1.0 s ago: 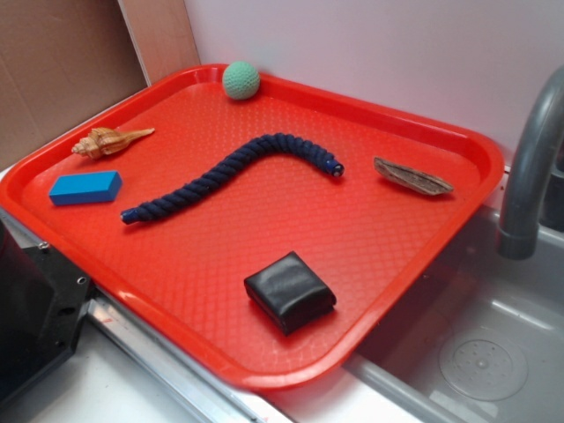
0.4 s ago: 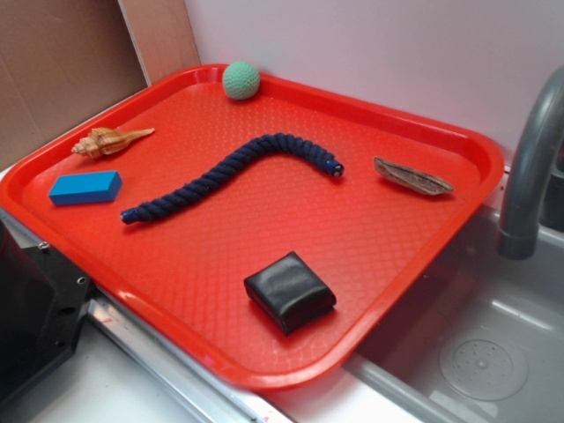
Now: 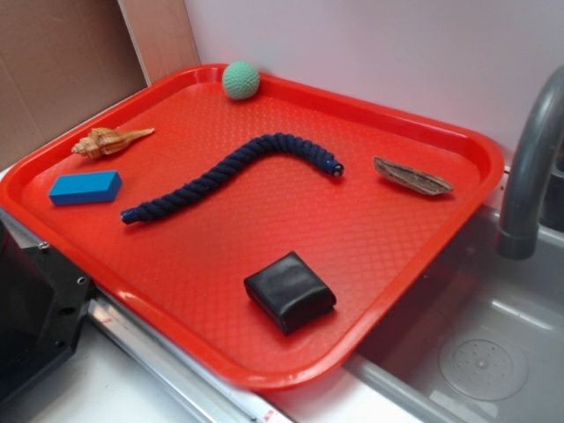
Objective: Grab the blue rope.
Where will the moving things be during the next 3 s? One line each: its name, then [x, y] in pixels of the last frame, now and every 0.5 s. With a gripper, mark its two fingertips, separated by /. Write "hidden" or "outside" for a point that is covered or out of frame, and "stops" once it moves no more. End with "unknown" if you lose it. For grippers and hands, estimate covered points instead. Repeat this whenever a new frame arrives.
dark blue rope: [234, 163] [234, 163] [234, 163] [232, 156] [231, 147] [230, 122] [229, 108]
black robot gripper: outside [254, 61]/[223, 22] [263, 153]/[240, 108] [255, 172]/[229, 134] [246, 169]/[226, 143] [247, 136]/[222, 115] [248, 116]/[219, 99]

